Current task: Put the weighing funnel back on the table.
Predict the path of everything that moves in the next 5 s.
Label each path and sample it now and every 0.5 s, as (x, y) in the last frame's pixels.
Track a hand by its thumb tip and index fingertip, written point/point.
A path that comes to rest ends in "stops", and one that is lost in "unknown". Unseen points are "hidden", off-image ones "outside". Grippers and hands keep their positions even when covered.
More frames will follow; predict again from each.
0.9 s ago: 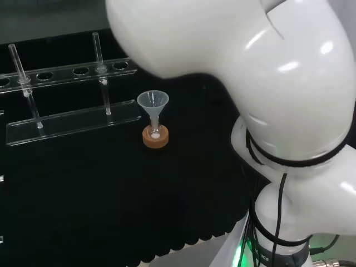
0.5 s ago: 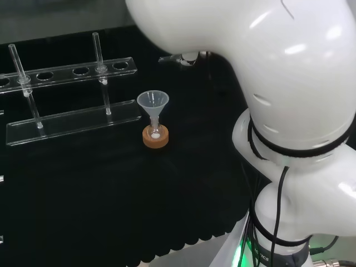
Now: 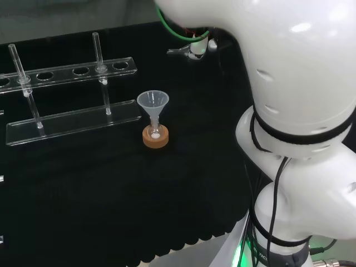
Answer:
glass weighing funnel: (189, 52) (199, 47) (202, 44) (198, 47) hidden hidden hidden hidden hidden hidden (156, 80)
white robot hand: (195, 56)/(211, 46) (205, 51)/(221, 41) (209, 49)/(224, 38) (205, 51)/(221, 39) (204, 63)/(217, 51) (199, 71)/(209, 59) (188, 72)/(194, 59) (176, 72)/(180, 60) (168, 72)/(171, 60) (164, 72)/(166, 60) (159, 75)/(159, 63)

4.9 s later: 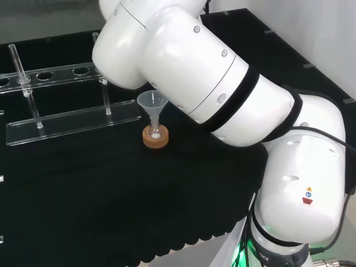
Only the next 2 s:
glass weighing funnel: (157, 79) (154, 83) (153, 85) (155, 87) hidden
white robot hand: (160, 74)/(160, 62) (156, 78)/(156, 66) (155, 80)/(155, 67) (158, 81)/(159, 69) (170, 84)/(174, 71)

